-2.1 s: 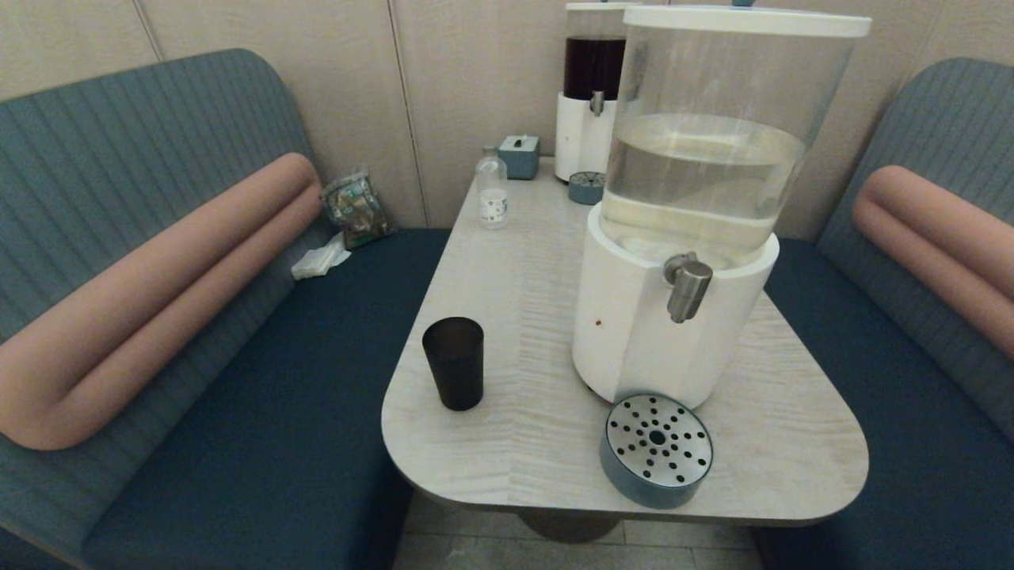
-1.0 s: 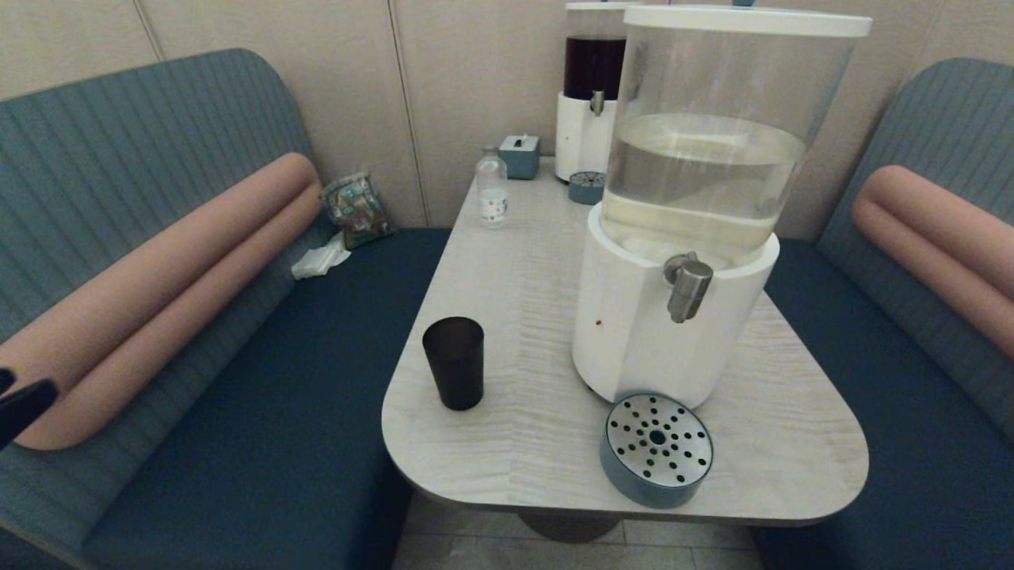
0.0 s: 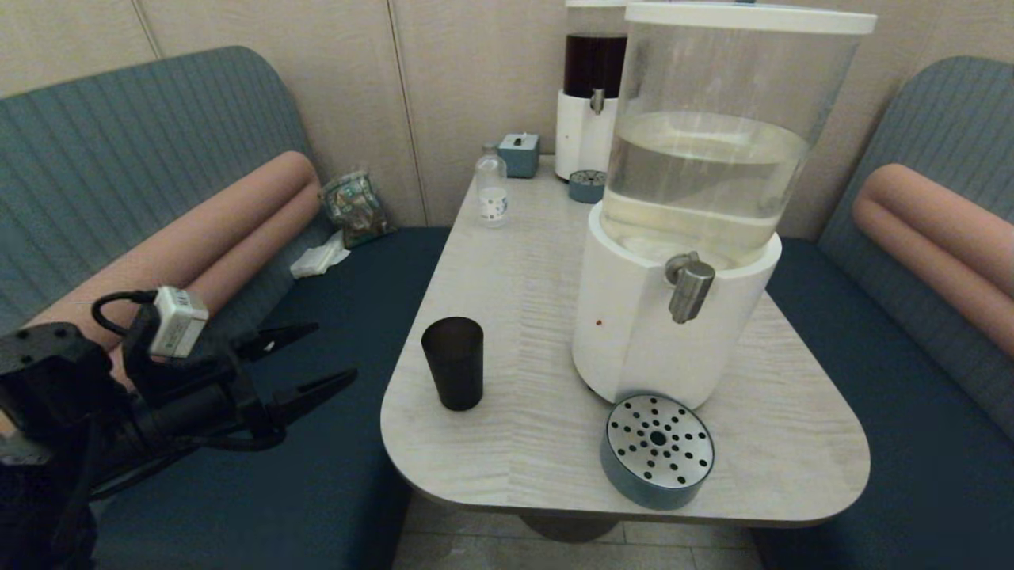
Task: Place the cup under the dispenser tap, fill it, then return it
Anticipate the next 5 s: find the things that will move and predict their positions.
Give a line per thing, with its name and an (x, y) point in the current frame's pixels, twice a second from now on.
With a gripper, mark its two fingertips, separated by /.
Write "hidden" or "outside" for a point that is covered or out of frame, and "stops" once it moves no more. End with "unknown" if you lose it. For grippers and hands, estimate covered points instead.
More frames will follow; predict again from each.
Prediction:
black plastic cup: (455, 363) (455, 363) (455, 362) (455, 359) (458, 351) (457, 347) (475, 351) (551, 342) (619, 369) (648, 387) (657, 388)
robot's left gripper: (312, 323)/(349, 367) (354, 347)/(380, 391) (405, 349)/(428, 393) (433, 330)/(459, 372) (454, 319)/(479, 354) (459, 325)/(476, 347) (472, 326)/(489, 353) (557, 311)/(578, 343) (625, 341)/(650, 374) (644, 365)/(669, 398) (640, 370)/(672, 412)

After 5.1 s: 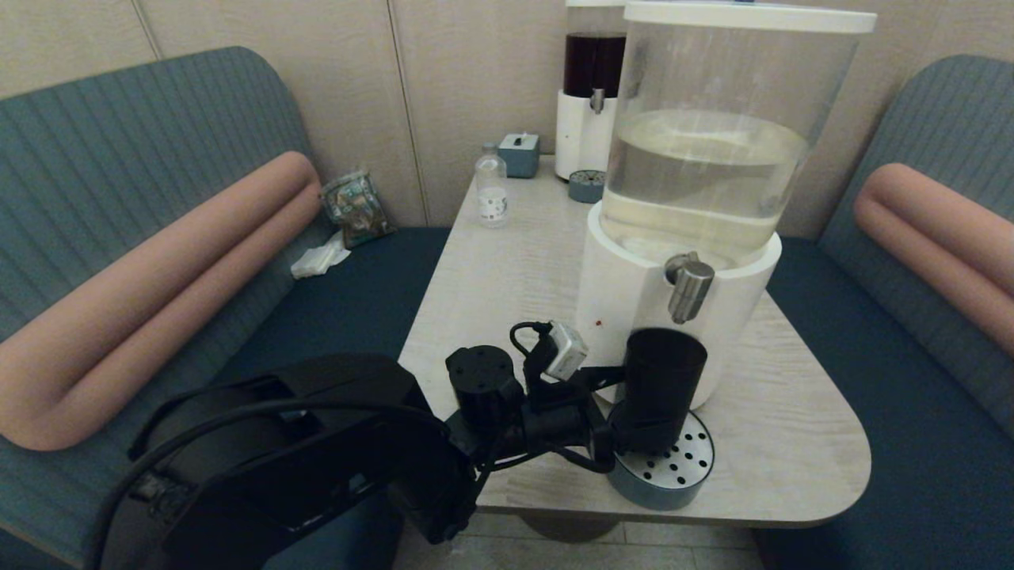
robot's left gripper: (639, 370)/(673, 416) (635, 380)/(678, 437) (599, 393)/(644, 455) (529, 368)/(573, 431) (339, 292)/(366, 310) outside outside outside stops
robot's right gripper: outside outside outside outside outside outside outside outside outside outside (932, 231)/(934, 231)

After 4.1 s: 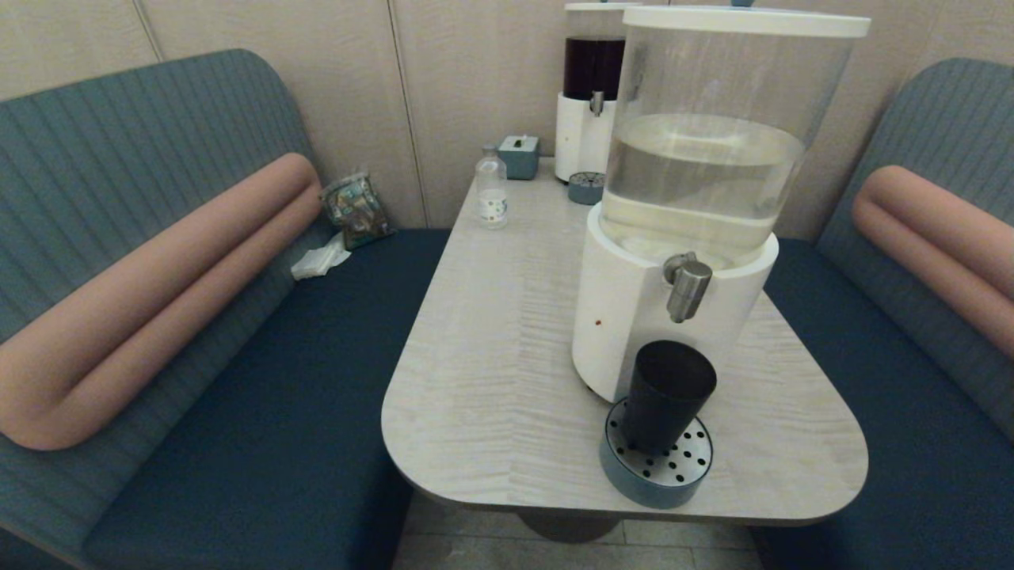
robot's right gripper: outside outside (877, 228)/(880, 227) (768, 227)/(770, 227) (690, 225)/(691, 225) (680, 240)/(682, 239) (688, 245)/(690, 244) (691, 236)/(693, 235) (709, 222)/(711, 222) (716, 229)/(718, 228) (716, 247)/(718, 247)

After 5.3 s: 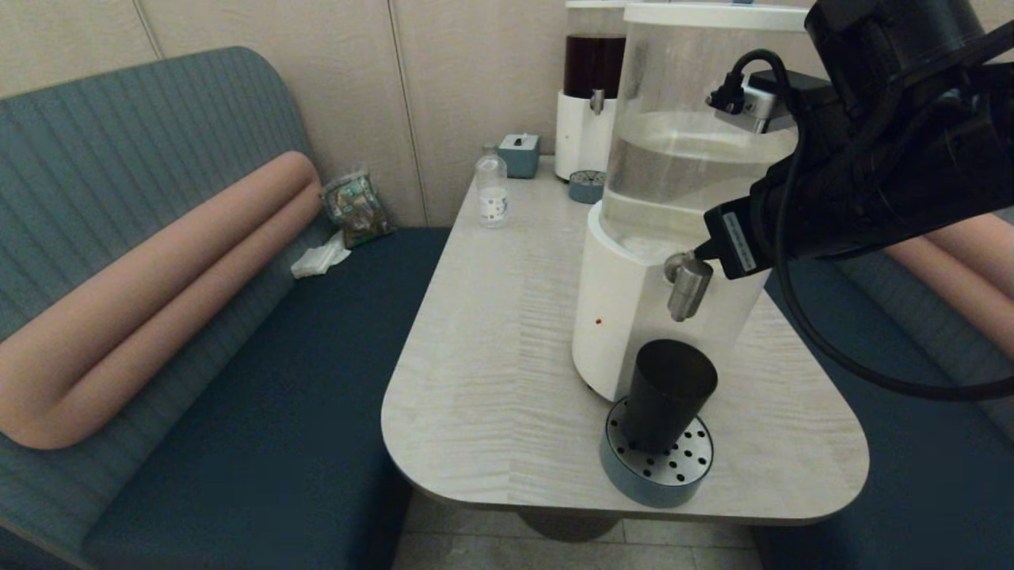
robot's right gripper: (710, 251)/(712, 251) (693, 251)/(695, 251) (676, 256)/(678, 256) (675, 254)/(677, 254) (681, 247)/(682, 246) (713, 221)/(715, 220) (853, 182)/(855, 182) outside outside stops

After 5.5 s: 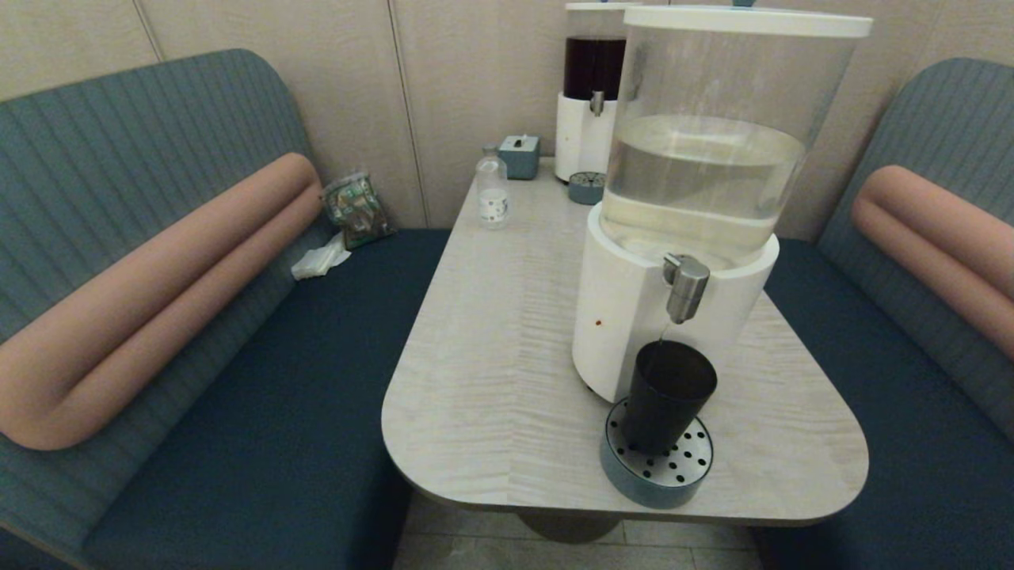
robot's left gripper: outside outside outside (101, 170)/(103, 170) (473, 144)/(474, 142) (537, 224)/(538, 223) (571, 272)/(572, 272) (622, 265)/(623, 266) (648, 245)/(649, 246) (651, 249)/(652, 250) (659, 246)/(660, 247)

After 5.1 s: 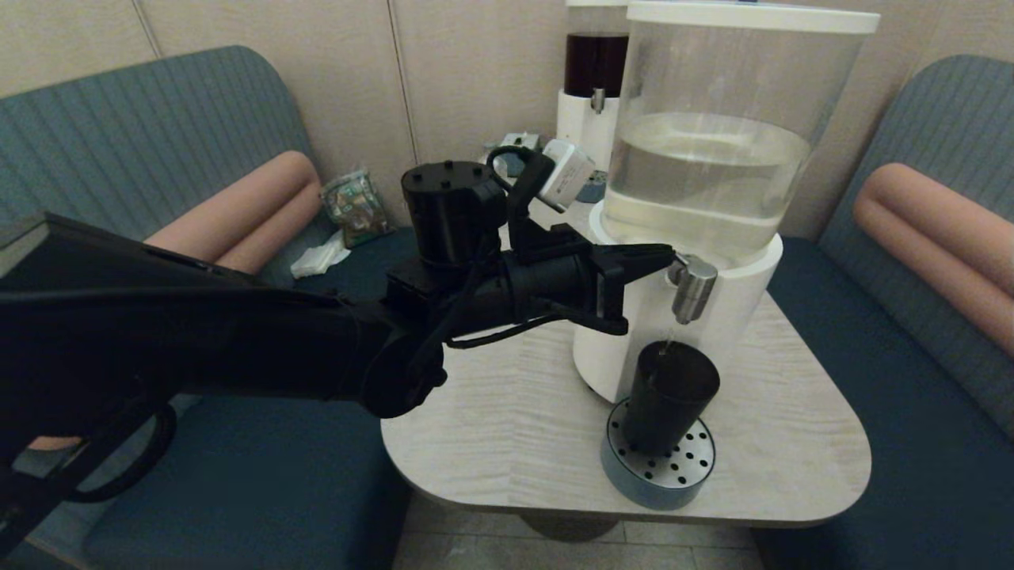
robot's left gripper: (665, 248)/(666, 249) (682, 250)/(683, 251) (710, 255)/(711, 256) (702, 260)/(704, 261) (629, 236)/(630, 237) (364, 306)/(365, 307) (109, 507)/(108, 526) outside (339, 380)/(365, 482) (471, 320)/(508, 386) (564, 325)/(602, 393)

